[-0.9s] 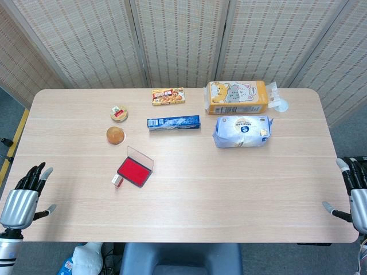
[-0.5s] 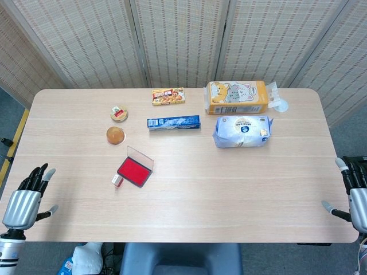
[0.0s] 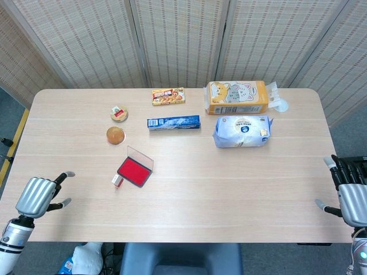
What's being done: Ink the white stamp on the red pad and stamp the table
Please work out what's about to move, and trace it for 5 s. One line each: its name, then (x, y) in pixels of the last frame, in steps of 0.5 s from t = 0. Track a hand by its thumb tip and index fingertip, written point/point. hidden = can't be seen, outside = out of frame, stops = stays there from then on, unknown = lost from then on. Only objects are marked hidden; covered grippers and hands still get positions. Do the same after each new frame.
white and red stamp: (118, 180) (118, 180) (118, 180) (118, 180) (118, 180) (117, 182) (116, 183) (117, 181) (123, 174) (127, 169) (128, 169)
left robot hand: (70, 199)/(74, 174) (93, 194)/(104, 173) (104, 187)/(115, 169) (107, 188)/(117, 172) (109, 188)/(118, 173) (109, 188)/(118, 175) (109, 188)/(116, 176) (110, 187)/(116, 175) (117, 178)/(123, 167) (122, 173)/(127, 163) (123, 174)/(128, 163)
right robot hand: (316, 200)/(325, 157) (315, 201)/(324, 158) (316, 199)/(324, 156) (318, 199)/(328, 156) (320, 198)/(330, 156) (321, 198)/(333, 155) (322, 197)/(335, 154) (323, 196)/(335, 153) (329, 193)/(345, 150) (336, 191)/(355, 148) (339, 190)/(360, 148)

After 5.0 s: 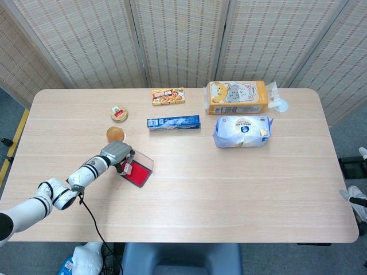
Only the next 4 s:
white and red stamp: (128, 169) (125, 169) (112, 175) (108, 178) stops
left robot hand: (123, 174)/(128, 163) (120, 174)/(126, 163) (106, 181)/(111, 168) (104, 183)/(107, 171) (101, 184)/(105, 173) (99, 185)/(109, 168) (100, 184)/(111, 162) (67, 180)/(67, 142) (49, 202)/(46, 164)
right robot hand: (339, 190)/(360, 148) (339, 192)/(358, 149) (333, 193)/(349, 150) (330, 193)/(346, 150) (331, 192)/(347, 150) (331, 192)/(348, 149) (333, 192)/(349, 150) (334, 191)/(353, 149) (321, 197)/(335, 155)

